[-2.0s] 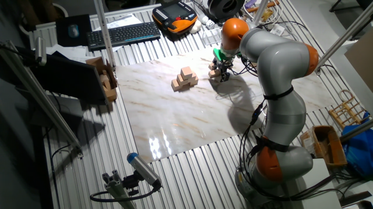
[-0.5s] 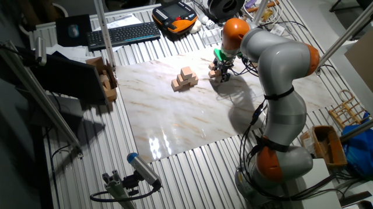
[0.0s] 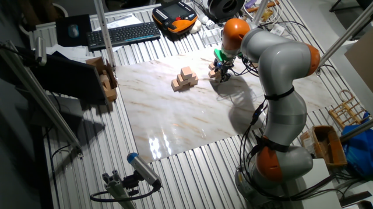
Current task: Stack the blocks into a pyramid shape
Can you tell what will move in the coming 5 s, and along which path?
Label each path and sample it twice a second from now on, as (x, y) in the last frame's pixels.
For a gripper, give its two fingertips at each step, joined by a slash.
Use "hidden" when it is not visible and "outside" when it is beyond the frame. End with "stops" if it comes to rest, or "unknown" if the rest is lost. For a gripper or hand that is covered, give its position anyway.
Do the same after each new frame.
small wooden cube: (218, 78) (218, 78) (218, 78) (219, 77) (219, 75) (218, 72) (216, 70) stops
gripper: (215, 73)/(220, 82) (215, 73)/(220, 82) (217, 76)/(220, 81) (217, 77)/(220, 81) (218, 76)/(220, 79) (217, 70)/(219, 74) (216, 68)/(217, 72) (214, 68)/(216, 72) stops

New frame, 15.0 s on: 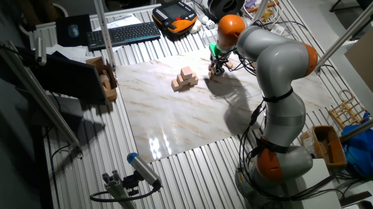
gripper: (212, 68)/(215, 74) (212, 67)/(215, 74) (212, 68)/(215, 74) (212, 68)/(215, 74) (212, 66)/(215, 73) (213, 63)/(217, 69) (215, 60)/(220, 66) (215, 59)/(220, 65) (213, 60)/(219, 65) stops

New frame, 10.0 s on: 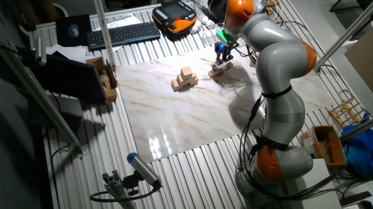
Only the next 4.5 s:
gripper: (217, 60)/(220, 63) (219, 60)/(222, 64) (220, 62)/(222, 65) (220, 63)/(222, 67) (220, 65)/(222, 69) stops

